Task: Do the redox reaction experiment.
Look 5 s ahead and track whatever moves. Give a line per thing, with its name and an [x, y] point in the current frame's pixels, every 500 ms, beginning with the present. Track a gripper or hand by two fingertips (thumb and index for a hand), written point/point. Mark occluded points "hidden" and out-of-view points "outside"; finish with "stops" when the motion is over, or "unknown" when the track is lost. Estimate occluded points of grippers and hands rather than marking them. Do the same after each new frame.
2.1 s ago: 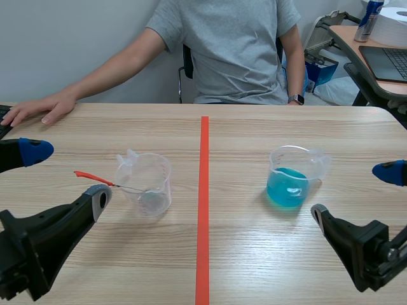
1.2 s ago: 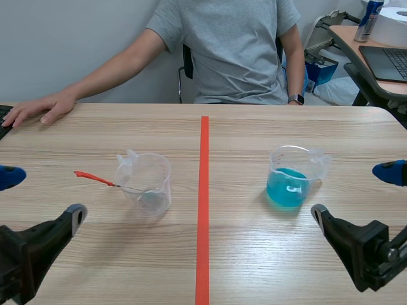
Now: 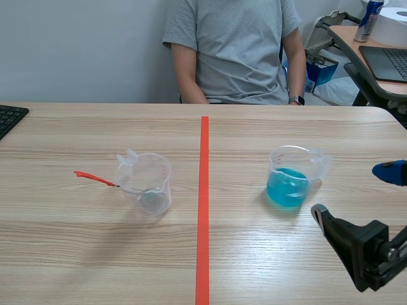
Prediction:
metal strip with red tab: [122, 186] [122, 186] [122, 186] [122, 186] [122, 186] [124, 182] [125, 175] [121, 162] [118, 149] [131, 123] [192, 98]
robot's right gripper: [318, 211]/[374, 174] [295, 196]/[345, 153] [199, 211]/[242, 146] [107, 217]/[153, 137] [85, 203]/[129, 140] [88, 185]/[130, 127] [100, 154]/[117, 133] [108, 144]/[109, 143] [92, 114]/[93, 112] [100, 50]/[101, 48] [181, 28]/[182, 27]

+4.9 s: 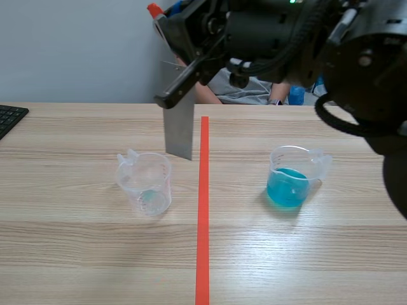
metal strip with red tab: [176, 98] [256, 98] [304, 95] [323, 100] [326, 96] stops
robot's left gripper: outside outside outside outside outside outside outside [22, 212]/[22, 212] [134, 157]/[134, 157] [211, 143]/[211, 143] [262, 140]/[262, 140]
robot's right gripper: [163, 27]/[164, 26] [251, 27]/[252, 26] [310, 16]/[311, 14] [335, 34]/[336, 33] [340, 23]/[341, 22] stops

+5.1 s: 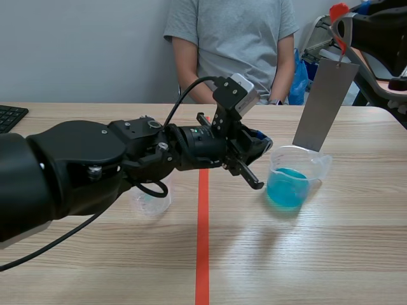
metal strip with red tab: [327, 95] [327, 95] [327, 95] [327, 95] [327, 95] [327, 95] [327, 95] [323, 98] [312, 113] [302, 139] [296, 155]
robot's left gripper: [266, 139]/[266, 139] [278, 145]/[278, 145] [287, 134]/[287, 134] [287, 134]/[287, 134] [285, 133]/[285, 133] [241, 130]/[241, 130] [95, 163]/[95, 163] outside outside stops
robot's right gripper: [340, 26]/[341, 24] [340, 26]/[341, 24] [340, 26]/[341, 24] [340, 25]/[341, 24] [340, 25]/[341, 24] [340, 25]/[341, 24] [340, 25]/[341, 24] [338, 29]/[339, 28] [325, 59]/[326, 58] [302, 103]/[303, 103] [295, 109]/[295, 108]

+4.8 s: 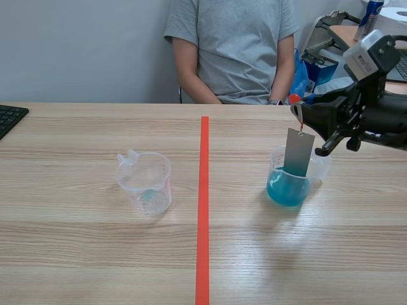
metal strip with red tab: [296, 155] [296, 156] [296, 156] [297, 155] [298, 133] [314, 105] [326, 85] [331, 78] stops
robot's left gripper: outside outside outside outside outside outside outside outside [11, 246]/[11, 246] [112, 179]/[112, 179] [222, 153]/[222, 153]
robot's right gripper: [295, 109]/[296, 108] [294, 110]/[295, 109] [293, 110]/[294, 110] [297, 109]/[297, 108] [297, 81]/[298, 80] [322, 43]/[323, 42] outside stops

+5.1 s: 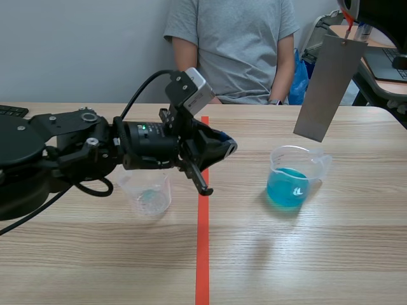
metal strip with red tab: [332, 78] [332, 78] [332, 78] [332, 78] [332, 78] [332, 78] [332, 78] [332, 78] [332, 78] [327, 93] [310, 127]
robot's left gripper: [229, 143]/[229, 143] [264, 124]/[264, 124] [281, 128]/[281, 128] [283, 125]/[283, 125] [283, 125]/[283, 125] [258, 121]/[258, 121] [101, 150]/[101, 150] outside outside outside outside
robot's right gripper: outside outside outside outside outside outside outside outside outside [341, 21]/[343, 20] [319, 66]/[320, 65]

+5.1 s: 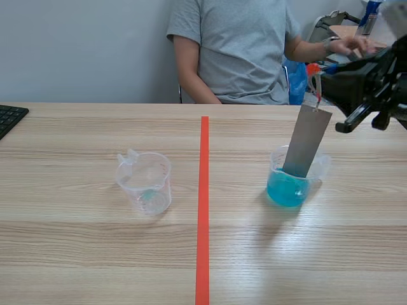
metal strip with red tab: [306, 135] [302, 145] [300, 153] [300, 153] [299, 150] [307, 125] [320, 92] [320, 82] stops
hand on the left: outside outside outside outside outside outside outside [386, 58]/[395, 60] [397, 61]/[406, 61] stops
hand on the right: [350, 53]/[365, 52] [357, 53]/[371, 49] [363, 53]/[377, 48] [364, 56]/[378, 51] [364, 58]/[378, 52] [362, 60]/[376, 53] [364, 57]/[377, 54] [371, 56]/[383, 55] stops
robot's left gripper: outside outside outside outside outside outside outside outside outside [42, 187]/[42, 187] [155, 149]/[155, 149]
robot's right gripper: [313, 80]/[314, 79] [302, 107]/[303, 106] [300, 107]/[300, 106] [300, 107]/[300, 106] [298, 106]/[299, 105] [312, 74]/[313, 73] [335, 11]/[336, 10] [334, 0]/outside stops

